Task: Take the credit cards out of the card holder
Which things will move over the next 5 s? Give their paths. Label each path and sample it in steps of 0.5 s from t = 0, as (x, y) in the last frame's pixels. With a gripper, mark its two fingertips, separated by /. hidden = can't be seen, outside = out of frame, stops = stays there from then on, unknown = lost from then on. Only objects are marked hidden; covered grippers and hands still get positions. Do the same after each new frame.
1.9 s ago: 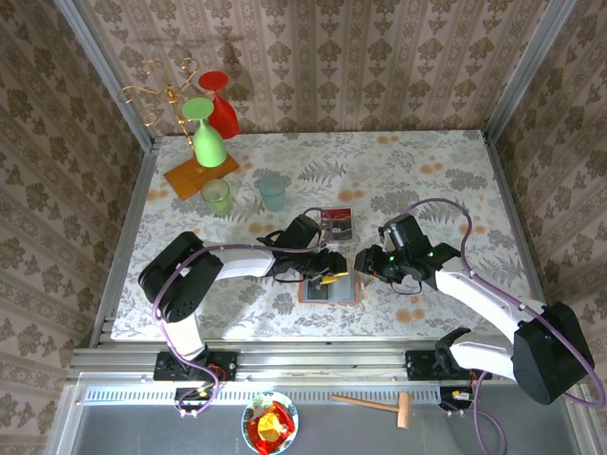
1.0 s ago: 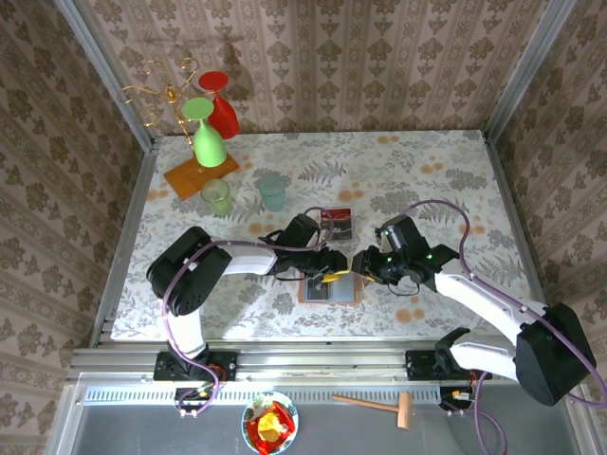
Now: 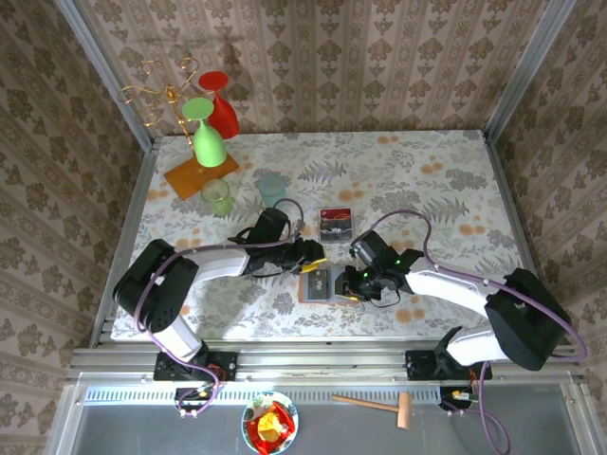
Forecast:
robot's left gripper: (318, 263)/(326, 257) (300, 265)/(308, 258) (298, 267)/(305, 262) (308, 276)/(314, 272) (311, 280)/(316, 277) stops
robot's right gripper: (336, 292)/(344, 294) (337, 301)/(344, 303) (335, 295)/(342, 297) (326, 281)/(332, 283) (327, 280)/(331, 281) (333, 283)/(337, 285) (330, 281)/(334, 282) (323, 281)/(329, 283) (321, 280)/(326, 282) (321, 280)/(329, 283) (324, 281)/(333, 284)

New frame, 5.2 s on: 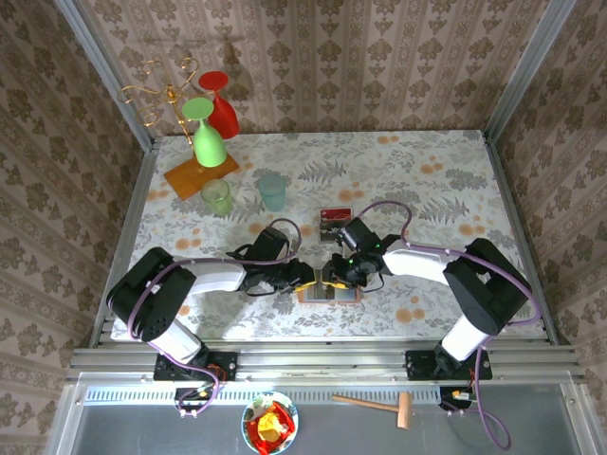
robot's right gripper: (324, 280)/(333, 283) (327, 274)/(334, 277) (329, 279)/(337, 282) (329, 281)/(334, 283) (330, 282)/(334, 284) (335, 279)/(336, 280) (345, 281)/(348, 282) (338, 279)/(342, 280) (339, 281)/(341, 282) (339, 280)/(339, 281) (336, 279)/(337, 280)

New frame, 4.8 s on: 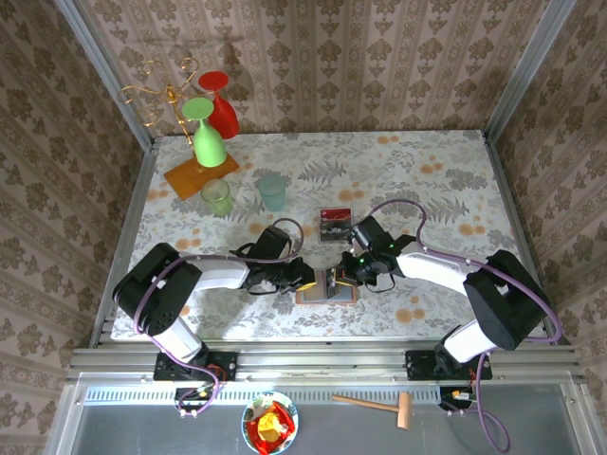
black VIP card: (332, 282) (334, 278) (340, 264) (343, 245) (347, 226) (349, 211) (344, 214) (340, 223) (337, 229) stops
robot's left gripper: (313, 283)/(316, 281) (309, 281)/(313, 279) (302, 272)/(306, 270) (293, 279)/(298, 276) (287, 276)/(292, 272) (283, 276)/(288, 272) (280, 274)/(285, 270) (279, 275)/(284, 271) (280, 277)/(285, 273) (289, 279)/(295, 275) (298, 285)/(305, 281)
robot's right gripper: (337, 280)/(337, 280) (338, 275)/(339, 275) (344, 263)/(345, 263) (346, 249)/(346, 248) (346, 226)/(347, 225) (343, 211)/(343, 210) (340, 213)/(340, 212) (339, 221)/(339, 220) (340, 223)/(341, 219) (339, 227)/(342, 221) (337, 229)/(343, 222)

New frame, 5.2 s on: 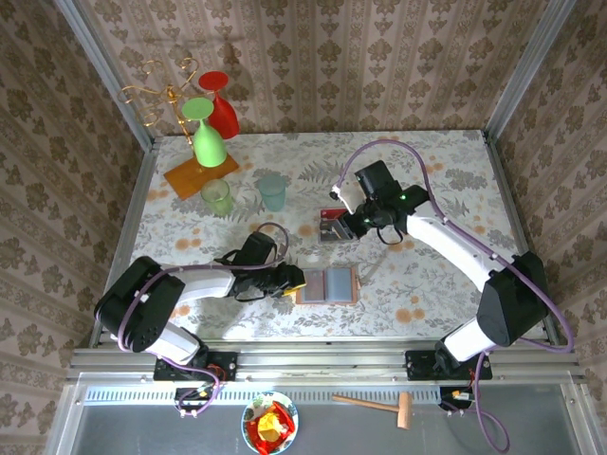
robot's right gripper: (336, 228)/(342, 222) (325, 236)/(331, 234) (323, 257)/(329, 258) (315, 271)/(322, 272) (313, 280)/(321, 281) (311, 281)/(320, 283) (314, 283)/(323, 284) (315, 283)/(325, 285) (319, 282)/(328, 283) (314, 280)/(322, 282) (314, 282)/(323, 284)

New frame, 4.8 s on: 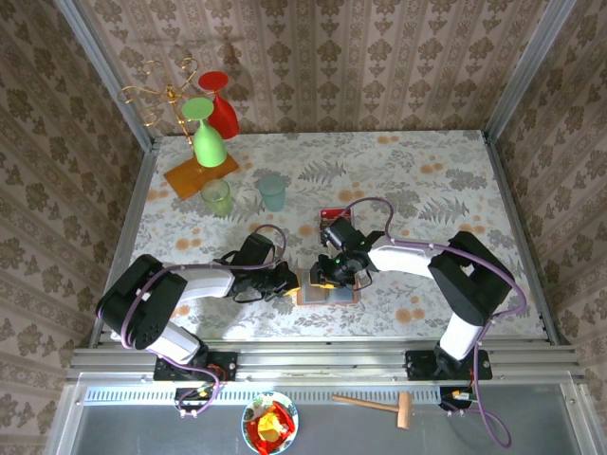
robot's left gripper: (298, 286)/(299, 286) (298, 287)/(299, 286) (298, 287)/(299, 286) (304, 277)/(309, 274) (308, 280)/(314, 276) (311, 280)/(316, 277) (316, 279)/(320, 276) (322, 275)/(328, 270) (334, 273)/(343, 267) (339, 273)/(348, 268) (333, 273)/(340, 269)
robot's right gripper: (313, 282)/(321, 284) (318, 282)/(326, 284) (322, 281)/(330, 283) (323, 280)/(330, 283) (323, 278)/(331, 282) (323, 277)/(330, 281) (323, 277)/(330, 280) (336, 264)/(344, 268) (348, 259)/(356, 263) (352, 262)/(359, 266) (347, 265)/(354, 269)

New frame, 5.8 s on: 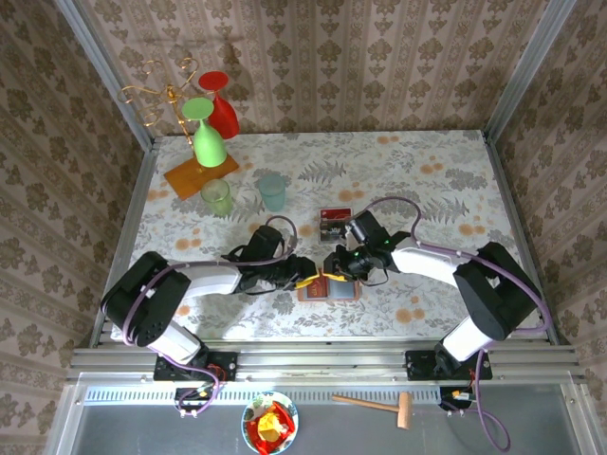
robot's left gripper: (312, 278)/(318, 273) (308, 281)/(312, 278) (307, 285)/(311, 282) (307, 285)/(311, 282) (306, 285)/(312, 281) (304, 284)/(308, 281) (304, 284)/(307, 282) (304, 285)/(307, 283) (304, 285)/(307, 283) (304, 283)/(308, 281) (306, 278)/(310, 276)

